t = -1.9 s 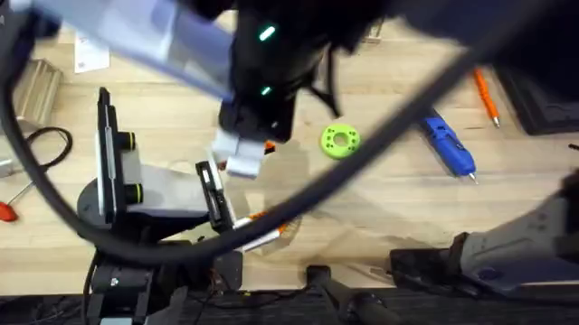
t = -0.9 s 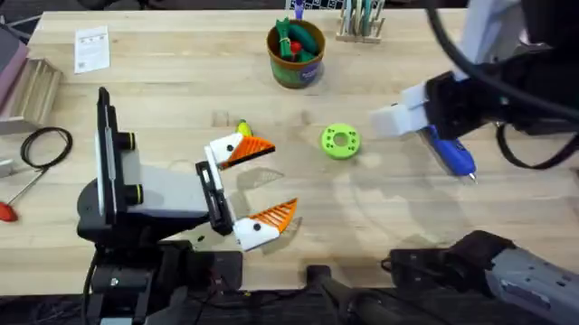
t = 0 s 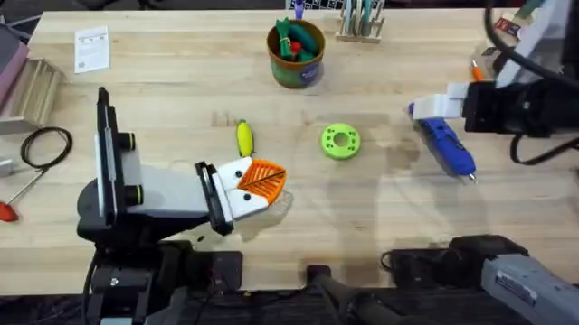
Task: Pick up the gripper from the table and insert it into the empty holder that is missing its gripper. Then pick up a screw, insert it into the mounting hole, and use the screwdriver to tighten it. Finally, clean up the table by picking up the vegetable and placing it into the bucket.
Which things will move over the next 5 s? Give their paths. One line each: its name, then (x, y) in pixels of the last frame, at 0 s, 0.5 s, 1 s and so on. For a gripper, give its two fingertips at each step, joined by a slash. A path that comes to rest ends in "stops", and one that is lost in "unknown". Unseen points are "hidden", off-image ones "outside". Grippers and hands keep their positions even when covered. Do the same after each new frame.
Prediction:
blue electric screwdriver: (444, 140) (444, 140) (444, 140) (445, 139) (442, 137) (425, 88) (383, 34) (325, 3) (276, 28) (228, 53) (207, 67)
robot's right gripper: (422, 110)/(470, 112) (423, 113)/(469, 105) (419, 130)/(457, 117) (421, 133)/(451, 121) (437, 126)/(437, 126) (425, 76)/(425, 76) outside outside outside (202, 4)/(202, 4) (181, 62)/(181, 62)

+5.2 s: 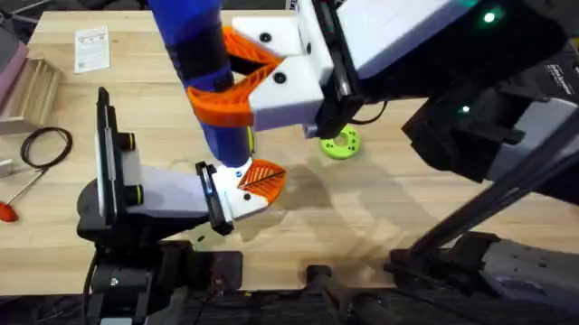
blue electric screwdriver: (205, 70) (205, 79) (202, 86) (194, 93) (193, 95) (194, 98) (198, 95) (200, 99) (198, 89) (196, 79) (243, 65)
robot's right gripper: (184, 73)/(184, 73) (183, 85)/(183, 85) (182, 89)/(182, 89) (177, 99)/(177, 99) (176, 100)/(176, 100) (177, 108)/(177, 108) (181, 103)/(181, 103) (183, 107)/(183, 107) (183, 108)/(183, 108) (177, 93)/(177, 93) (224, 40)/(224, 40)

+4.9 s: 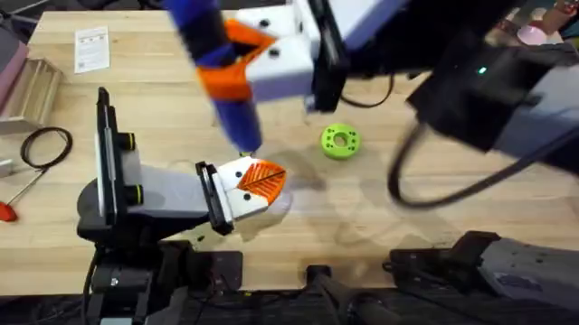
blue electric screwdriver: (217, 61) (345, 78) (421, 93) (418, 105) (414, 118) stops
yellow toy corn: (245, 139) (245, 139) (245, 139) (245, 139) (245, 139) (245, 139) (245, 139) (245, 139) (245, 139) (245, 139) (251, 87)
robot's left gripper: (287, 174)/(287, 174) (287, 174)/(287, 174) (287, 174)/(287, 174) (287, 174)/(287, 174) (276, 150)/(298, 199) (255, 131)/(286, 168) (200, 97)/(246, 111) (195, 111)/(236, 106) (222, 135)/(263, 130) (251, 134)/(251, 134) (256, 81)/(256, 81)
robot's right gripper: (196, 56)/(196, 56) (367, 34)/(367, 34) (407, 95)/(407, 95) (397, 124)/(405, 102) (400, 100)/(423, 66) (424, 63)/(481, 48) (415, 106)/(465, 106) (414, 110)/(463, 111) stops

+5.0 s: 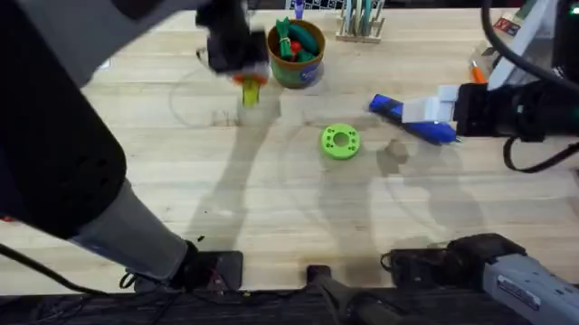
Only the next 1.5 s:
yellow toy corn: (251, 87) (281, 26) (299, 44) (298, 45)
robot's left gripper: (256, 81)/(256, 81) (288, 12)/(288, 12) (290, 29)/(322, 24) (260, 34)/(308, 32)

